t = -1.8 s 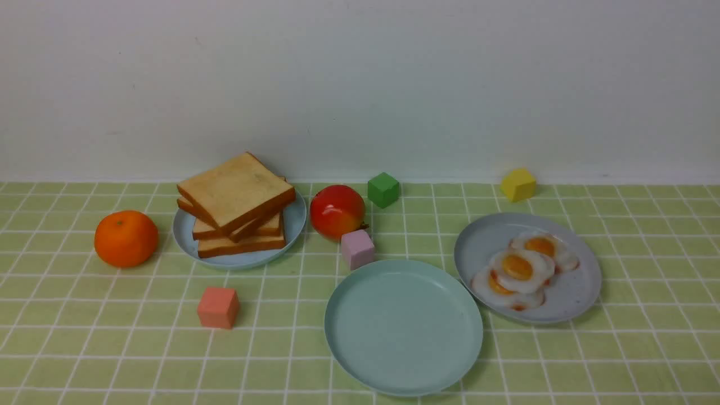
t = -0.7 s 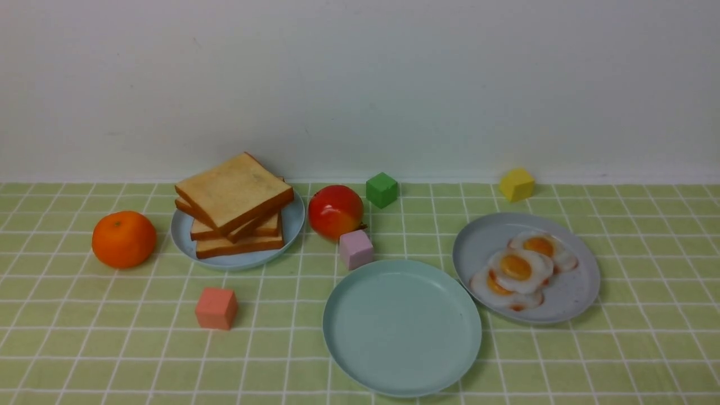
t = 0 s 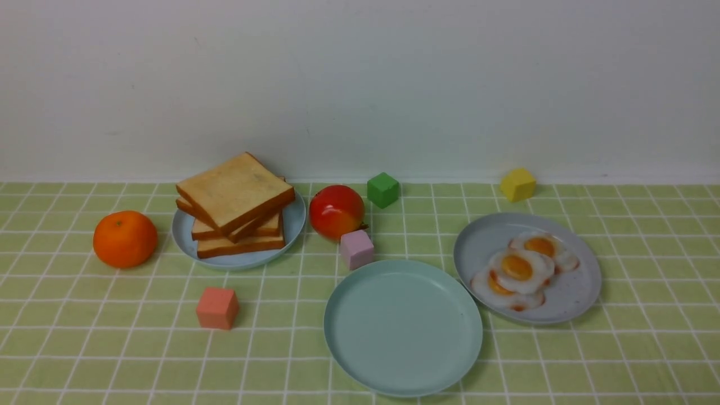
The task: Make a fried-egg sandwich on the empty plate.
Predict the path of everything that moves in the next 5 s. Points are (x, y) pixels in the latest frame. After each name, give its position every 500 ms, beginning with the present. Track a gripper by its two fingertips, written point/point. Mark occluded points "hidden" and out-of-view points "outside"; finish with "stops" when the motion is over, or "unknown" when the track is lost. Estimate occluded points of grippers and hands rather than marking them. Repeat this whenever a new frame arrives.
toast slice: (236, 191) (236, 191) (236, 191) (236, 191) (236, 191) (238, 192) (251, 197) (306, 219) (372, 256) (408, 306) (405, 320)
robot's left gripper: outside outside (1, 158)/(26, 138) (164, 247)/(184, 231) (182, 210)/(208, 187) (213, 221)/(232, 196) (221, 218)/(228, 210) (193, 168)/(199, 162) (339, 278)/(346, 274) (373, 329)/(389, 323) (300, 289)/(351, 289)
robot's right gripper: outside outside outside (692, 210)/outside (589, 285)/(613, 285) (586, 286)/(609, 286) (587, 293)/(610, 293) (587, 295)/(610, 294) (590, 291)/(613, 289) (605, 274)/(631, 275) (663, 193)/outside

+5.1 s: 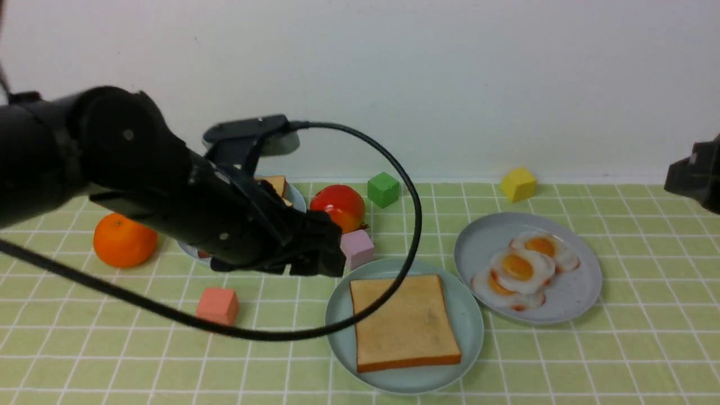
fried egg: (521, 269) (521, 269) (521, 269) (521, 269) (520, 265) (510, 252) (487, 223) (388, 291) (396, 311) (396, 311) hidden
robot's left gripper: (289, 262)/(341, 265) (384, 270)/(396, 277) (409, 282)/(419, 287) (433, 282)/(433, 282) (433, 279)/(433, 279) (432, 288)/(432, 288) (294, 272)/(294, 272) (271, 323)/(271, 323) (288, 302)/(289, 302) (182, 241)/(183, 240) (196, 239)/(218, 217)
robot's right gripper: (675, 177)/outside (613, 214)/(649, 239) (571, 245)/(596, 270) (551, 251)/(566, 274) (544, 256)/(555, 278) (548, 269)/(551, 273) (516, 222)/(518, 225) (419, 277)/(423, 280) (422, 248)/(456, 253) (419, 222)/(453, 190) (371, 322)/(407, 264)

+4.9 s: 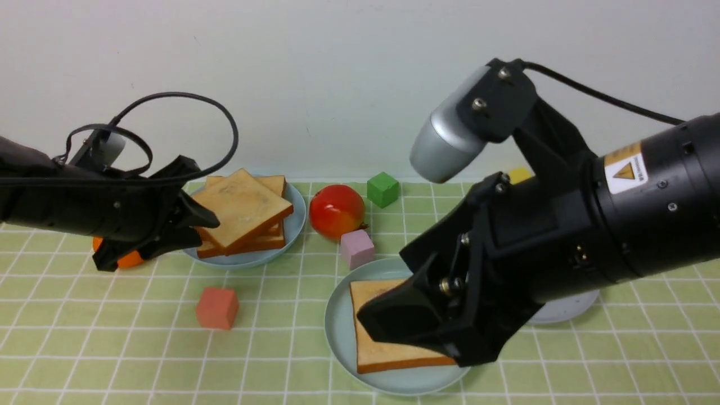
toast slice: (234, 209) (234, 209) (267, 209) (300, 208) (335, 227) (375, 275) (398, 304) stops
robot's left gripper: (200, 235)/(215, 218) (204, 242)/(226, 219) (214, 230)/(225, 218) (246, 221)/(251, 215) (324, 272)/(329, 267) (359, 306)/(367, 300) (335, 341)/(368, 318) (299, 271)/(314, 259) (71, 377)/(71, 377) outside outside
robot's right gripper: (372, 324)/(408, 265) (370, 319)/(407, 262) (400, 295)/(401, 295) (451, 304)/(451, 304) (495, 303)/(496, 303) (498, 303)/(499, 302) (524, 298)/(528, 296) (621, 361)/(624, 360) (649, 336)/(654, 335) (653, 320)/(660, 318) (654, 315)/(662, 311)

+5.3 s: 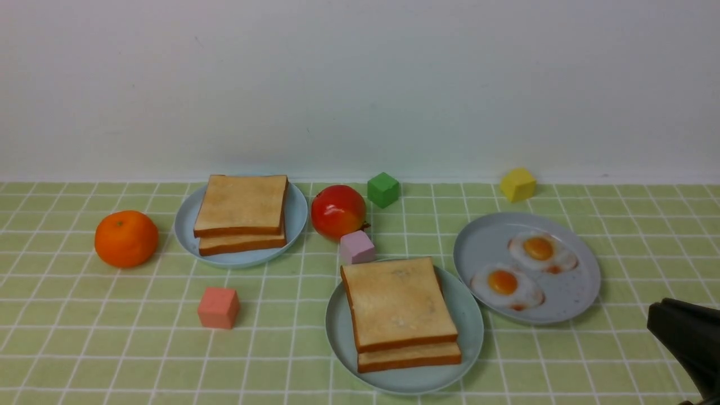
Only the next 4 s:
robot's right gripper: (652, 315)/(662, 310) (651, 316)/(663, 311) (650, 316)/(663, 310) (653, 303)/(670, 294) outside outside stops

